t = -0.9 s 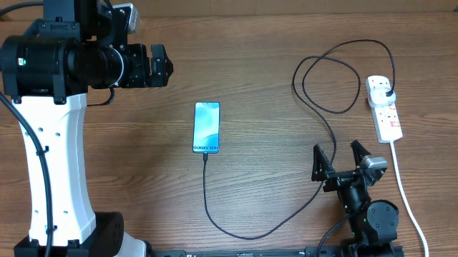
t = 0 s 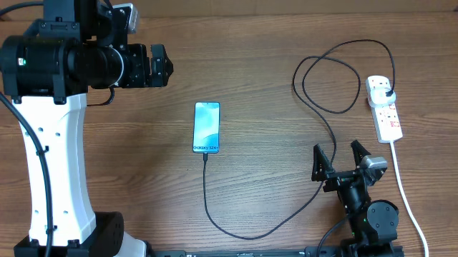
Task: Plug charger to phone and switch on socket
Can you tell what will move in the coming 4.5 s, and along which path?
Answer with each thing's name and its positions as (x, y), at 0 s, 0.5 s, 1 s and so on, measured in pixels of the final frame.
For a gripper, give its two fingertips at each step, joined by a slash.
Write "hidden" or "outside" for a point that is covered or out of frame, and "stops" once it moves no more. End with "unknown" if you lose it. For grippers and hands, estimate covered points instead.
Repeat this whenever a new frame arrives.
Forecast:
robot's left gripper: (128, 72)/(170, 68) (127, 74)/(169, 71) (119, 118)/(163, 119) (116, 124)/(160, 127) (115, 140)/(158, 142) (123, 149)/(162, 153) stops

